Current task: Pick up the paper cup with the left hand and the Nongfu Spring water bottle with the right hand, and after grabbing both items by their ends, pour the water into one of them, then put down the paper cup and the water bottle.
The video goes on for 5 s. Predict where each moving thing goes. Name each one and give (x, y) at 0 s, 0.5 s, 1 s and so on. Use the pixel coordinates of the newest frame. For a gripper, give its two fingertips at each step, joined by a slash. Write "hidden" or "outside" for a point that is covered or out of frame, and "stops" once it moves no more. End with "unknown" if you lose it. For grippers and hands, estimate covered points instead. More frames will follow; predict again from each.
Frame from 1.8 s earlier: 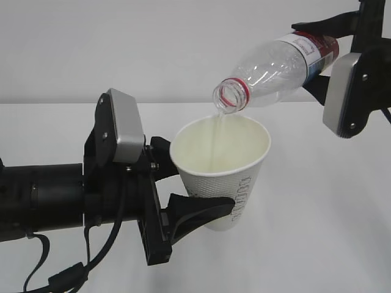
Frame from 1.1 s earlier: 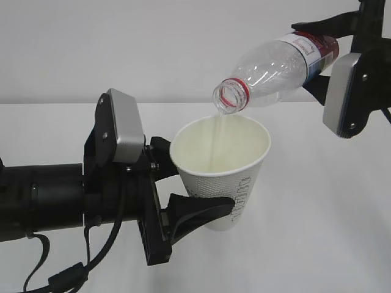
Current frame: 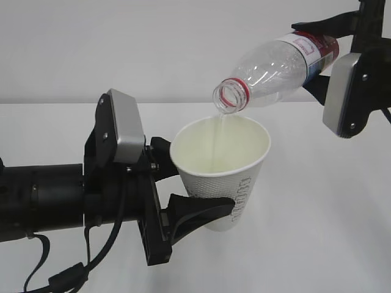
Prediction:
white paper cup: (221, 170) (221, 170) (220, 170) (220, 170) (219, 171) (219, 171) (220, 172) (220, 175) (221, 179) (221, 180) (222, 184)
robot's left gripper: (215, 168)/(230, 205) (215, 168)/(230, 205) (215, 169)/(230, 204) (215, 169)/(231, 204) (215, 169)/(231, 204) (214, 170)/(230, 204) (214, 170)/(230, 204) (216, 175)/(230, 211) (215, 176)/(230, 213) (215, 178)/(229, 214) (216, 181)/(229, 219)

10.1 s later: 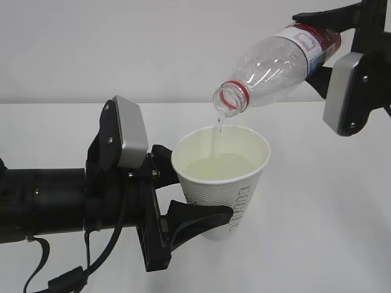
clear plastic water bottle: (278, 68) (279, 52) (284, 37) (294, 26) (299, 21) (302, 23) (307, 27) (331, 36) (363, 73) (368, 88) (368, 99)
robot's right gripper: (292, 61)/(298, 21) (290, 62)/(300, 20) (288, 62)/(303, 21) (286, 61)/(305, 22) (285, 59)/(306, 23) (284, 58)/(306, 24) (285, 73)/(308, 43) (299, 83)/(327, 62) (330, 112)/(362, 99) (356, 132)/outside (354, 150)/(388, 142)

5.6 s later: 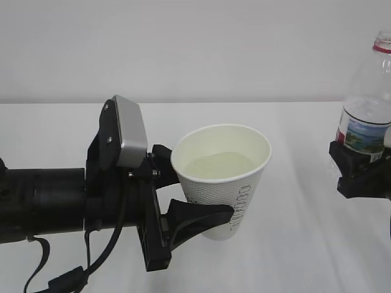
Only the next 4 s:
clear plastic water bottle: (368, 112) (360, 97) (343, 87) (330, 85) (323, 80) (320, 78) (316, 86) (313, 91) (312, 91)
robot's right gripper: (335, 147)/(366, 140) (328, 133)/(358, 127) (313, 125)/(341, 120) (303, 123)/(329, 118) (299, 114)/(324, 110) (296, 110)/(321, 106) (292, 118)/(316, 114) (291, 121)/(315, 118) (287, 120)/(315, 115)

